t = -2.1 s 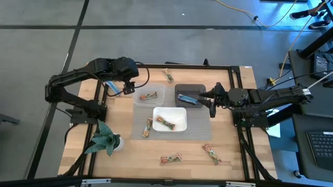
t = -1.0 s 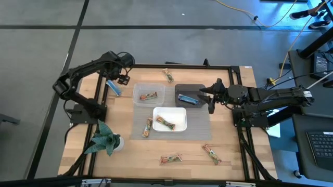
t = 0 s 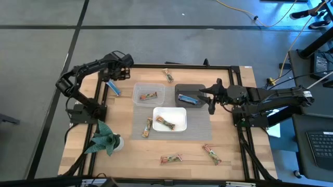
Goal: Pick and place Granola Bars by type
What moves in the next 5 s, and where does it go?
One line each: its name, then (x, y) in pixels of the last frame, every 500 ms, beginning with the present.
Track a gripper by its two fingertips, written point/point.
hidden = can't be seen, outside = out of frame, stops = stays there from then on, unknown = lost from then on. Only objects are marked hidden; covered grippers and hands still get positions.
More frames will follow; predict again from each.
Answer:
blue granola bar: (113, 88) (113, 89) (113, 89) (114, 89) (114, 89) (114, 88) (116, 82) (139, 74) (156, 79) (166, 90) (166, 91)
robot's left gripper: (108, 81)/(117, 80) (107, 90)/(115, 88) (109, 92)/(117, 89) (111, 91)/(116, 89) (112, 91)/(116, 90) (112, 91)/(116, 90) (116, 82)/(119, 81) (144, 66)/(146, 68) (157, 80)/(157, 83) (167, 91)/(167, 95) (168, 92)/(168, 97)
robot's right gripper: (198, 96)/(200, 91) (198, 97)/(200, 91) (198, 97)/(200, 91) (198, 97)/(200, 91) (198, 97)/(200, 91) (198, 97)/(200, 91) (198, 97)/(200, 91) (193, 93)/(195, 87) (177, 92)/(180, 83) (165, 95)/(169, 82) (165, 98)/(166, 87)

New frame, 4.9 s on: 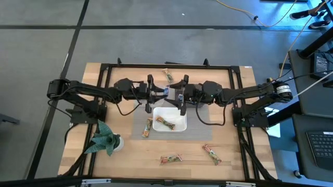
blue granola bar: (166, 91) (166, 91) (166, 91) (166, 91) (166, 91) (166, 90) (169, 91) (174, 92) (183, 95) (185, 95) (186, 94)
robot's left gripper: (168, 91)/(168, 95) (168, 93)/(168, 97) (168, 92)/(168, 96) (168, 92)/(168, 96) (168, 91)/(168, 95) (168, 90)/(168, 94) (164, 89)/(164, 94) (155, 89)/(156, 93) stops
robot's right gripper: (165, 99)/(166, 86) (165, 99)/(165, 90) (165, 97)/(166, 89) (163, 97)/(164, 89) (163, 94)/(164, 89) (163, 94)/(164, 89) (163, 93)/(164, 89) (172, 94)/(173, 90) (184, 94)/(186, 91) (185, 98)/(187, 95) (185, 99)/(187, 95)

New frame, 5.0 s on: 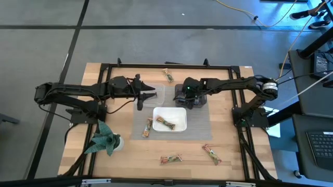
robot's left gripper: (155, 89)/(156, 93) (155, 89)/(156, 94) (155, 88)/(156, 93) (155, 88)/(157, 95) (144, 100)/(149, 107) (144, 119)/(149, 124) (144, 127)/(150, 132) (143, 128)/(149, 133) stops
robot's right gripper: (185, 99)/(187, 95) (189, 99)/(192, 92) (197, 95)/(200, 88) stops

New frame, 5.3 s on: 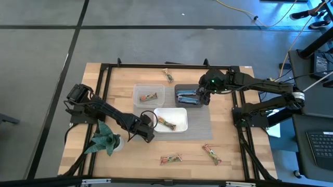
gold granola bar: hidden (149, 120) (161, 109) (172, 114) (171, 118) stops
robot's left gripper: (144, 130)/(147, 132) (143, 123)/(146, 126) (156, 109)/(158, 113) (166, 115)/(166, 119) (165, 118)/(165, 122) (168, 117)/(168, 122) (168, 117)/(168, 122) (168, 116)/(168, 123) (171, 113)/(171, 120) stops
robot's right gripper: (196, 94)/(199, 87) (196, 94)/(199, 87) (196, 94)/(199, 87) (196, 94)/(199, 87) (195, 93)/(198, 86) (199, 92)/(203, 86) (204, 118)/(209, 113) (208, 140)/(214, 135) (210, 147)/(217, 143) (209, 150)/(215, 145) (209, 152)/(215, 147)

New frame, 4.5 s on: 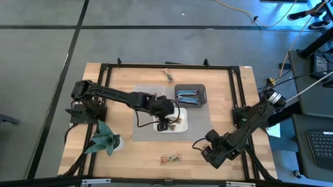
red and green granola bar: (212, 154) (212, 154) hidden hidden hidden (211, 155) hidden (198, 125) (196, 111) (193, 110) (189, 110)
robot's left gripper: (171, 113)/(171, 121) (171, 113)/(171, 120) (172, 113)/(173, 120) (172, 113)/(173, 120) (172, 113)/(173, 120) (172, 113)/(173, 120) (172, 113)/(173, 120) (183, 119)/(181, 126) (190, 118)/(188, 126) (193, 116)/(191, 124) (195, 113)/(193, 122)
robot's right gripper: (209, 150)/(215, 145) (209, 152)/(215, 147) (206, 154)/(213, 148) (205, 154)/(211, 148) (206, 154)/(211, 150) (207, 153)/(210, 151) (201, 150)/(204, 147) (195, 123)/(197, 120) (193, 109)/(196, 105) (186, 112)/(188, 107) (186, 113)/(187, 108)

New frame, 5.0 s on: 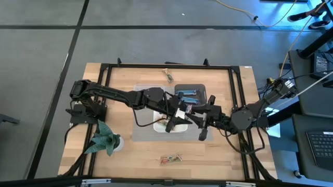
red and green granola bar: (189, 110) (189, 111) (189, 112) (189, 111) (184, 104) (165, 82) (158, 85) (152, 89) (149, 93) stops
robot's left gripper: (195, 113)/(193, 122) (193, 112)/(191, 120) (192, 114)/(191, 119) (192, 114)/(191, 118) (187, 107)/(186, 111) (160, 84)/(162, 88) (150, 88)/(153, 91) (148, 91)/(150, 94) (146, 93)/(148, 96) (147, 92)/(149, 95) (149, 90)/(152, 93)
robot's right gripper: (186, 113)/(187, 108) (186, 116)/(188, 111) (186, 116)/(188, 111) (186, 116)/(189, 109) (198, 118)/(201, 108) (199, 106)/(203, 98) (199, 95)/(205, 87) (198, 85)/(205, 78) (196, 80)/(202, 73) stops

